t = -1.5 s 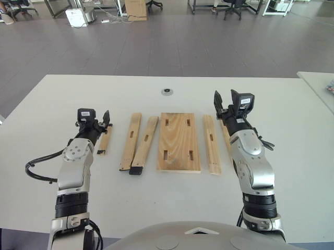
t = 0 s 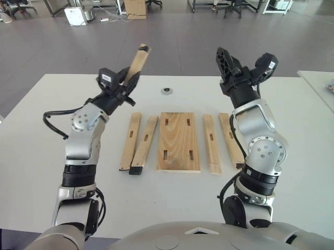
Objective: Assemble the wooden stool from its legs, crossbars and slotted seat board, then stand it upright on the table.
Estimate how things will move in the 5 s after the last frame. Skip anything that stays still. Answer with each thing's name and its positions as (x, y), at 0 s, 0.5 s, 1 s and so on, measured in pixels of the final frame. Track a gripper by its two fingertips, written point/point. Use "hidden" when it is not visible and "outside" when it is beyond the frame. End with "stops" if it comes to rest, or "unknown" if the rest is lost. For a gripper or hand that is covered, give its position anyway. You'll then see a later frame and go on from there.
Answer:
short wooden crossbar: (135, 68) (152, 70) (169, 72) (188, 80) (218, 110) (222, 121) (220, 122) (221, 125) (220, 125) stops
left gripper: (131, 67)/(140, 71) (147, 69)/(156, 75) (163, 72)/(172, 78) (171, 77)/(181, 84) (146, 93)/(157, 100) (144, 97)/(154, 104) (144, 97)/(154, 104) (144, 98)/(154, 106) stops
right gripper: (219, 47)/(226, 51) (207, 50)/(216, 51) (196, 52)/(205, 52) (193, 60)/(202, 59) (221, 94)/(228, 93) (226, 106)/(232, 104) (221, 108)/(226, 106) (222, 113)/(227, 113) (218, 122)/(227, 122) (213, 132)/(225, 130) (208, 142)/(223, 138)

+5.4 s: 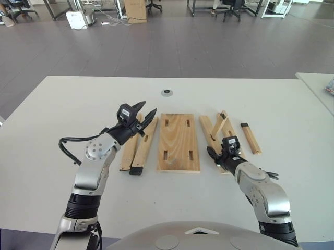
short wooden crossbar: (219, 125) (220, 124) (218, 107) (217, 89) (216, 71) (196, 58) (176, 83) (174, 116) (179, 127) (179, 129) (178, 133)
plain wooden leg: (214, 144) (214, 143) (203, 130) (191, 116) (179, 102) (167, 86) (146, 96) (143, 119) (147, 128) stops
wooden leg with black tape patch: (233, 140) (233, 140) (235, 140) (238, 139) stops
left gripper: (146, 101)/(157, 108) (144, 102)/(154, 108) (151, 91)/(159, 96) (158, 81)/(164, 84) (164, 70)/(169, 71) (151, 58)/(156, 59) (141, 71)/(143, 78) (145, 98)/(144, 110) (151, 108)/(149, 123) (151, 110)/(150, 125) (152, 114)/(150, 129)
right gripper: (207, 146)/(222, 142) (210, 146)/(221, 143) (203, 138)/(213, 132) (195, 130)/(205, 121) (188, 121)/(196, 110) (194, 99)/(199, 94) (232, 69)/(240, 66) (244, 61)/(252, 58) stops

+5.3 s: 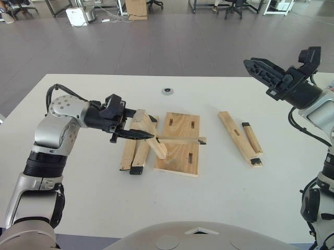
short wooden crossbar: (181, 140) (182, 145) (183, 149) (183, 149) (183, 149) (182, 152) (183, 156) stops
plain wooden leg: (151, 135) (151, 140) (150, 145) stops
wooden leg with black taped end: (145, 145) (145, 145) (145, 145) (145, 145) (146, 146) (141, 146) (139, 146) (139, 128) (163, 82) (190, 77) (208, 101)
wooden leg with black-edged tip: (130, 141) (130, 141) (130, 141) (131, 141) (132, 141) (125, 139) (120, 133) stops
slotted wooden seat board: (179, 144) (179, 147) (179, 149) (179, 149) (179, 149) (180, 152) (184, 156) stops
left gripper: (157, 121)/(154, 136) (156, 132)/(155, 148) (154, 142)/(155, 159) (141, 133)/(145, 150) (145, 135)/(151, 152) (141, 140)/(145, 151) (136, 141)/(139, 152) (135, 126)/(139, 135) (148, 90)/(154, 101) (149, 84)/(156, 95) (135, 97)/(142, 106)
right gripper: (243, 61)/(251, 58) (242, 61)/(250, 58) (241, 60)/(249, 58) (240, 65)/(248, 62) (239, 66)/(247, 64) (238, 68)/(247, 67) (236, 69)/(245, 68) (237, 66)/(245, 65) (224, 48)/(229, 44) (221, 54)/(224, 47) (229, 82)/(231, 71)

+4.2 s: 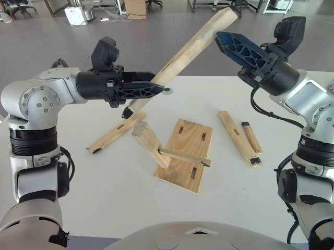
short wooden crossbar: (185, 157) (185, 157) (185, 157) (185, 157) (181, 155) (178, 153) (175, 152) (175, 150) (172, 148) (166, 148) (159, 149)
plain wooden leg: (152, 146) (152, 146) (152, 146) (152, 146) (150, 144) (148, 143) (145, 141) (145, 139) (142, 139) (135, 142) (127, 148)
wooden leg with black taped end: (180, 63) (198, 87) (216, 111) (234, 135) (229, 149) (225, 157) (221, 155) (219, 152) (215, 150) (205, 149) (194, 146)
slotted wooden seat board: (186, 155) (186, 155) (185, 156) (185, 156) (184, 155) (183, 154) (180, 153) (179, 151) (176, 149) (169, 149) (161, 149)
left gripper: (158, 76)/(165, 89) (144, 89)/(151, 100) (129, 102)/(137, 111) (115, 115)/(123, 122) (113, 115)/(121, 122) (113, 115)/(120, 122) (114, 115)/(121, 122) (115, 116)/(123, 124) (115, 117)/(123, 125) (117, 118)/(125, 126) (119, 122)/(128, 128)
right gripper: (216, 38)/(219, 32) (224, 65)/(227, 56) (233, 93)/(234, 81) (241, 120)/(242, 106) (240, 138)/(241, 122) (239, 147)/(240, 132) (236, 147)/(237, 132) (233, 145)/(235, 130) (225, 147)/(228, 131) (212, 149)/(214, 131) (199, 144)/(198, 127)

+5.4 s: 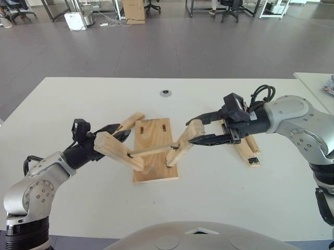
short wooden crossbar: (153, 150) (151, 150) (149, 150) (148, 150) (150, 146) (156, 137) (161, 128) (162, 127) (167, 128) (173, 129) (175, 131)
plain wooden leg: (121, 153) (118, 155) (114, 157) (114, 157) (118, 154) (128, 146) (137, 139) (139, 137) (142, 131) (145, 125) (148, 127)
wooden leg with black taped end: (185, 143) (182, 141) (180, 140) (179, 139) (179, 134) (180, 123) (182, 113) (183, 110) (192, 117) (202, 125) (205, 127)
wooden leg with black-edged tip: (116, 133) (114, 132) (112, 130) (111, 130) (111, 130) (110, 130) stops
slotted wooden seat board: (154, 149) (151, 149) (148, 149) (147, 150) (147, 148) (148, 142) (149, 137) (149, 135) (160, 133) (172, 131) (174, 133)
left gripper: (121, 124)/(131, 130) (124, 124)/(135, 130) (128, 124)/(138, 130) (119, 138)/(128, 146) (111, 151)/(120, 161) (118, 147)/(128, 157) (124, 143)/(136, 152) (127, 146)/(138, 155) (134, 138)/(144, 147) (135, 127)/(145, 136) (102, 121)/(121, 126)
right gripper: (188, 141)/(186, 124) (185, 144)/(186, 123) (183, 146)/(186, 122) (182, 141)/(185, 117) (179, 131)/(183, 110) (172, 123)/(177, 102) (165, 115)/(172, 94) (188, 73)/(205, 53) (193, 102)/(208, 85) (199, 135)/(212, 124) (235, 108)/(257, 107)

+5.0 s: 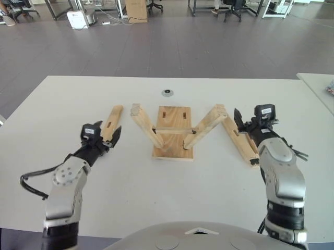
short wooden crossbar: (175, 131) (174, 131) (172, 132) (171, 132) (172, 131) (187, 127) (197, 124) (209, 120) stops
plain wooden leg: (148, 127) (147, 126) (145, 127) (144, 128) (145, 127) (161, 126) (171, 125) (189, 125) (193, 125) stops
wooden leg with black taped end: (205, 127) (202, 128) (201, 128) (200, 129) (201, 128) (214, 121) (222, 116) (230, 109) stops
slotted wooden seat board: (174, 133) (173, 133) (171, 134) (171, 134) (171, 133) (179, 130) (184, 128) (189, 127) stops
left gripper: (102, 121)/(121, 126) (112, 102)/(131, 106) (108, 98)/(129, 104) (111, 51)/(139, 60) (126, 45)/(152, 52) (120, 39)/(132, 40) (108, 43)/(113, 40) (120, 58)/(133, 59) (130, 70)/(143, 75) (137, 81)/(149, 92) (141, 91)/(152, 105)
right gripper: (235, 108)/(257, 107) (213, 119)/(235, 104) (214, 117)/(234, 105) (206, 74)/(226, 69) (195, 63)/(215, 61) (206, 59)/(221, 60) (218, 75)/(234, 67) (230, 71)/(249, 59) (220, 92)/(237, 80) (205, 123)/(217, 111) (189, 146)/(200, 134)

